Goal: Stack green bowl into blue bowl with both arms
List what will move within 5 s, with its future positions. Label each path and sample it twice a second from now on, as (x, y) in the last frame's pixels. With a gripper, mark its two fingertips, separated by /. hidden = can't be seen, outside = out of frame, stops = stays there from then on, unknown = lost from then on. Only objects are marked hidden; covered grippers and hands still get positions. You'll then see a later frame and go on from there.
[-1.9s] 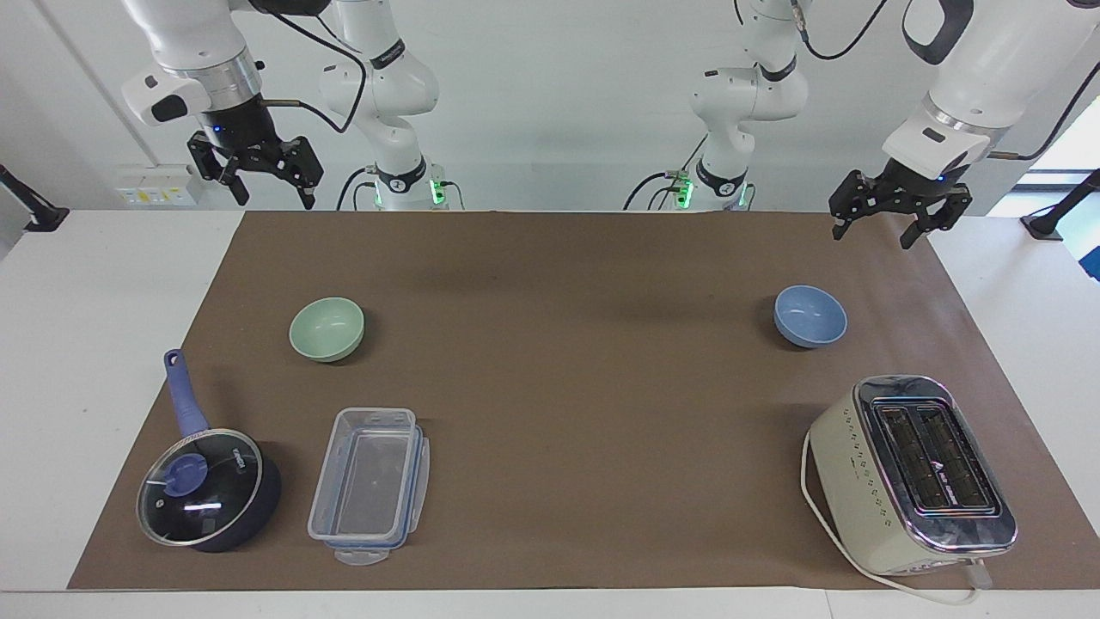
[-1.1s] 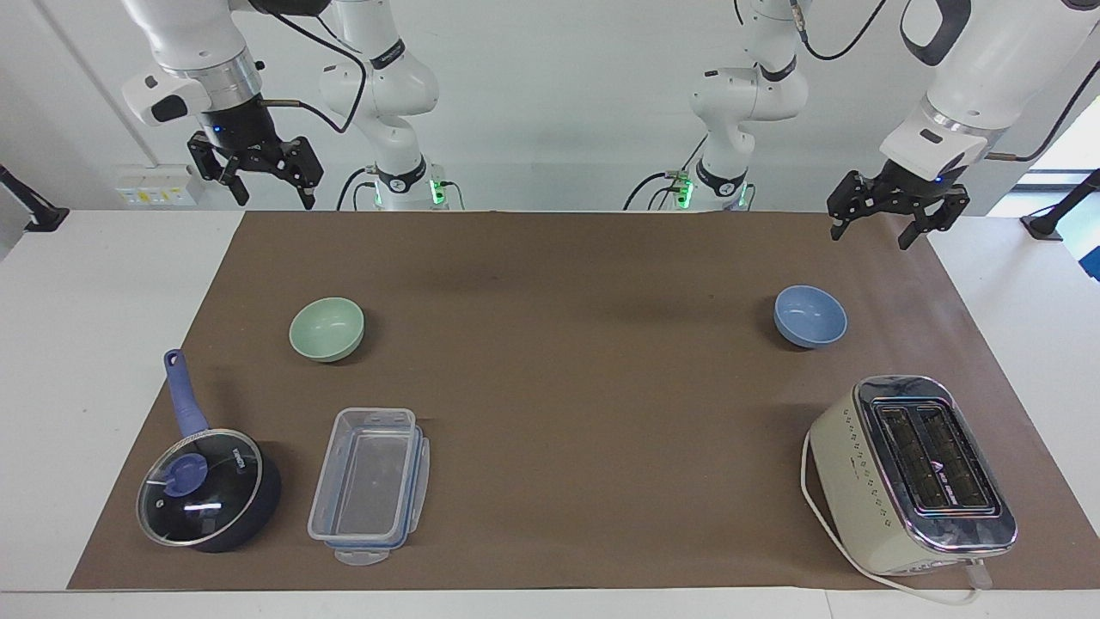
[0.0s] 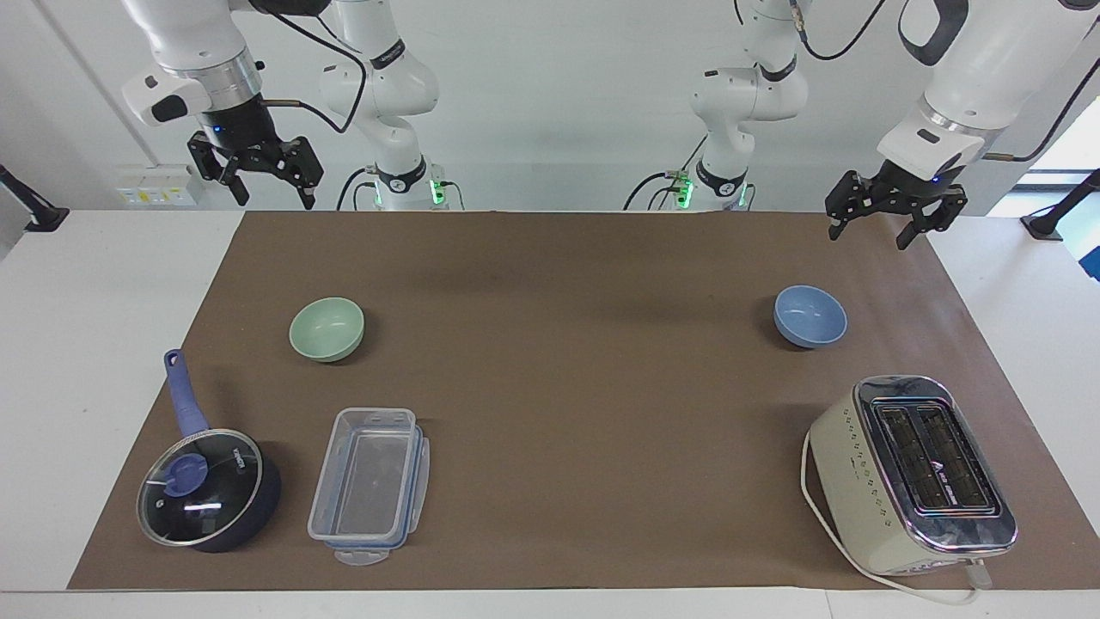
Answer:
robot's left gripper: (837, 235)/(900, 244) (837, 235)/(900, 244) (837, 235)/(900, 244) (838, 235)/(901, 244) (839, 235)/(902, 244) (840, 236)/(903, 246) (849, 243)/(905, 257) (854, 263)/(903, 279) (857, 275)/(902, 288) (848, 290)/(888, 302) (836, 309)/(870, 317)

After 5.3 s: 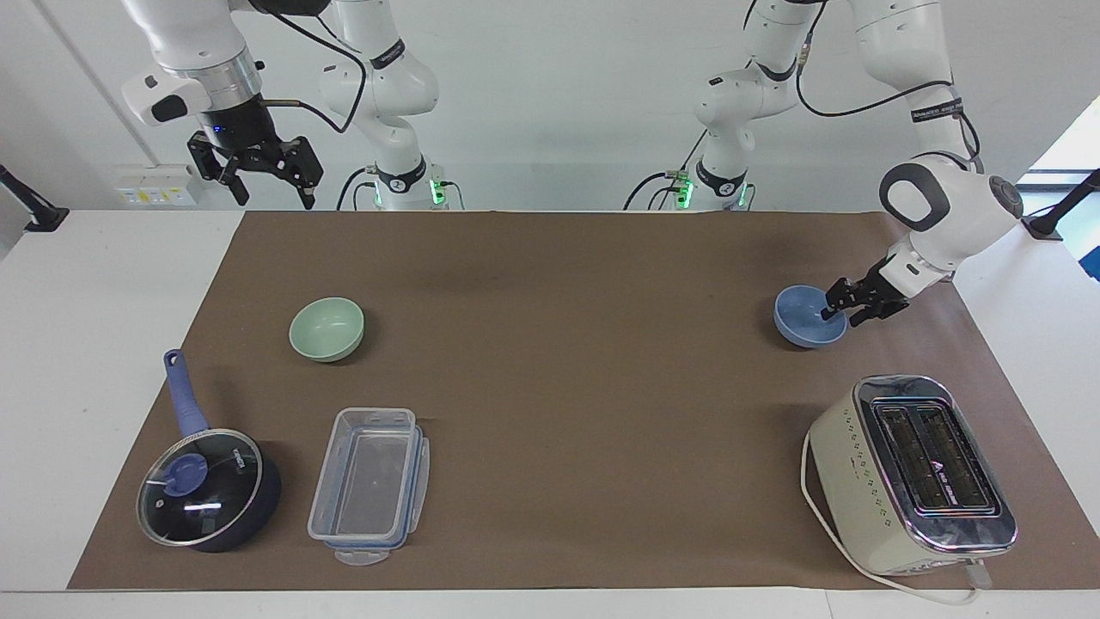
blue bowl: (809, 316) (809, 313) (804, 304) (748, 296) (660, 306) (589, 313) (573, 311) stops
robot's left gripper: (828, 315)/(856, 321) (838, 319)/(839, 320) (835, 311)/(836, 311) (775, 305)/(777, 305) (683, 314)/(685, 314) (618, 316)/(620, 317) (599, 313)/(600, 313) (586, 308)/(613, 310) (620, 301)/(664, 305) (741, 278)/(793, 285) (850, 251)/(911, 261)
robot's right gripper: (246, 201)/(308, 205) (246, 201)/(308, 205) (246, 201)/(308, 205) (246, 201)/(308, 205) (246, 201)/(308, 205) (246, 201)/(308, 205) (246, 201)/(308, 205) (246, 201)/(308, 205) (246, 201)/(308, 205) (238, 245)/(298, 247) (254, 323)/(307, 319)

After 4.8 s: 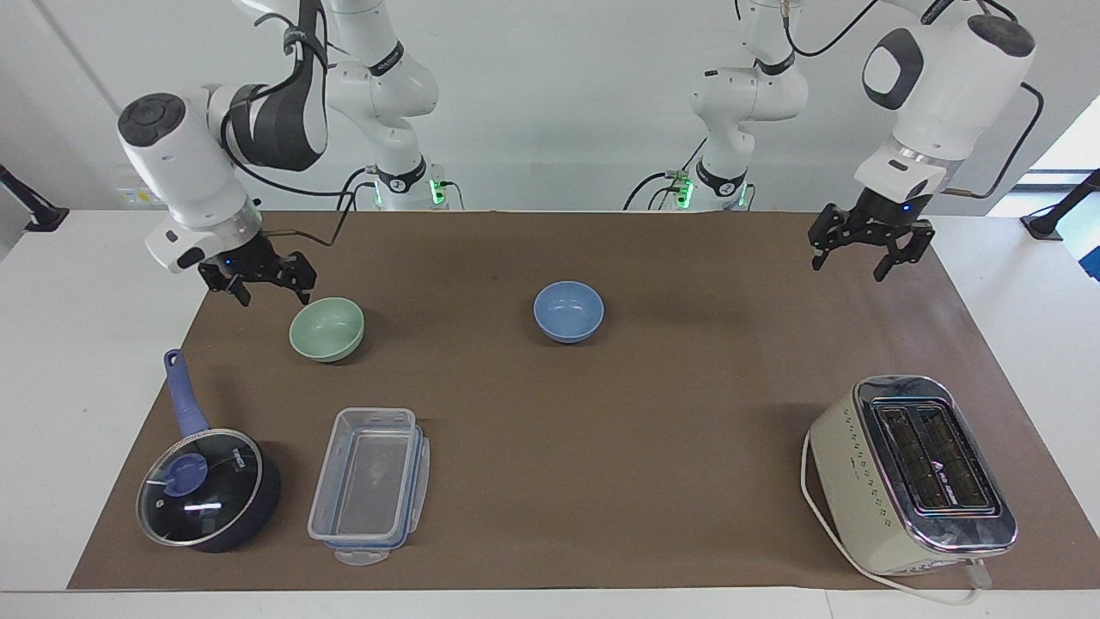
green bowl: (327, 328) (327, 328) (327, 328) (327, 328) (328, 325) (344, 317) (406, 309) (488, 306) (556, 306) (568, 308) (567, 303)
robot's left gripper: (823, 265)/(881, 275) (873, 233)/(939, 243) (870, 236)/(936, 248) (857, 226)/(919, 237) stops
robot's right gripper: (249, 304)/(304, 303) (261, 330)/(311, 325) (270, 332)/(318, 327) (285, 335)/(311, 332) (294, 335)/(296, 335) (292, 318)/(294, 318) (372, 317)/(375, 317) (456, 303)/(458, 303) (524, 300)/(527, 300) stops

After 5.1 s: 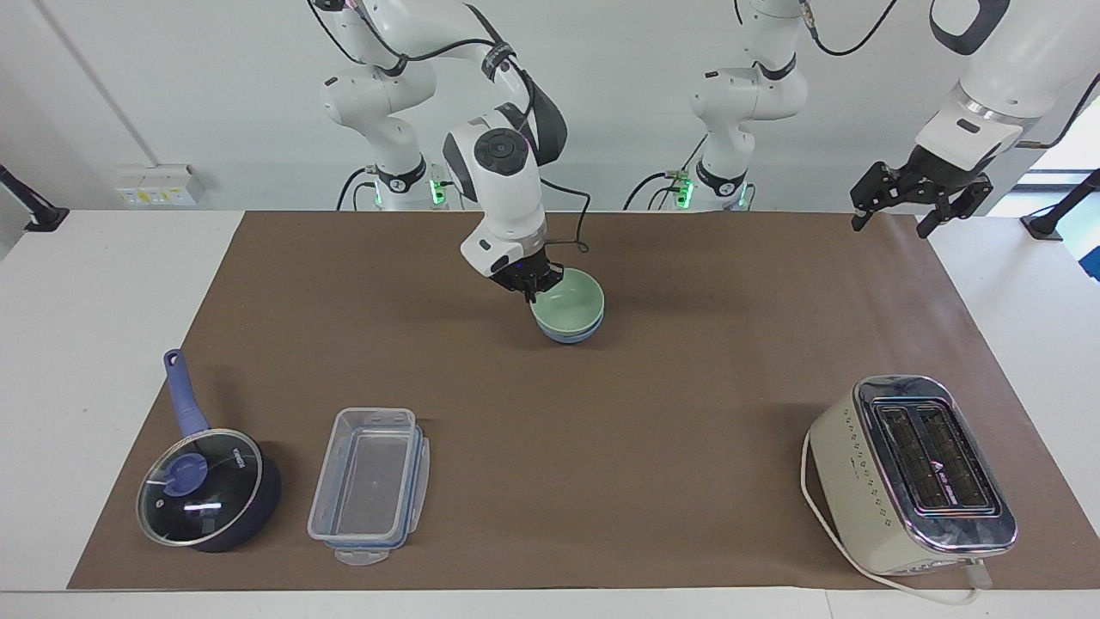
robot's right gripper: (530, 300)/(532, 300) (537, 298)/(539, 298) (535, 301)/(537, 301) (535, 303)/(537, 303) (535, 304)/(536, 304) (527, 305)/(545, 304) (503, 302)/(551, 301) (412, 301)/(465, 303) (339, 269)/(394, 272) (280, 249)/(336, 252) (244, 205)/(303, 210)

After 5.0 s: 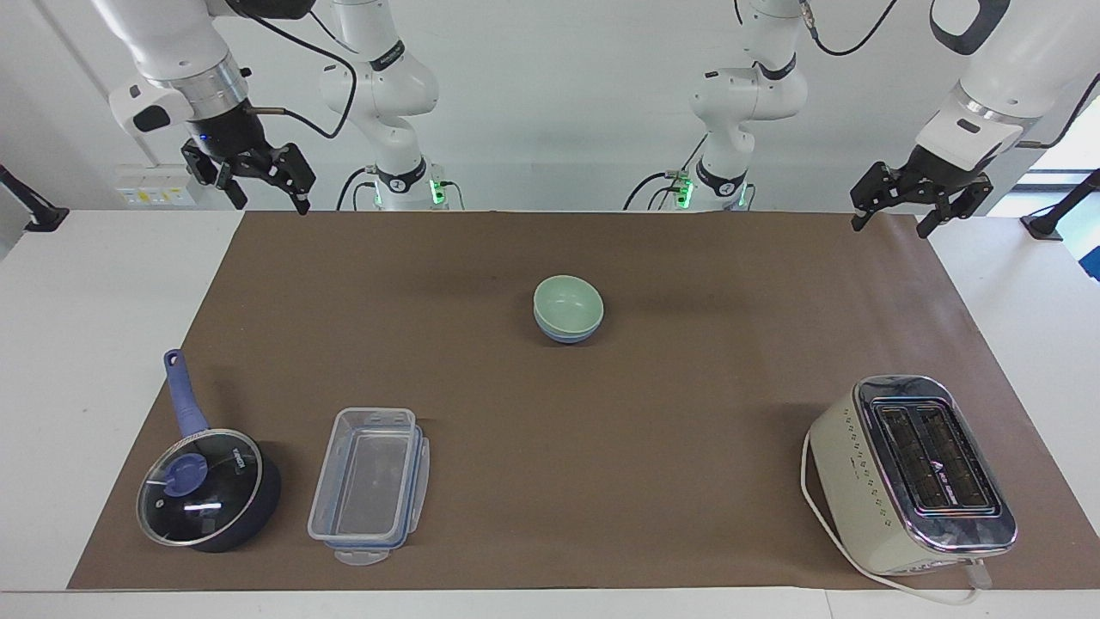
robot's right gripper: (245, 206)/(304, 211) (237, 200)/(299, 205) (222, 190)/(288, 192) (225, 188)/(290, 190) stops

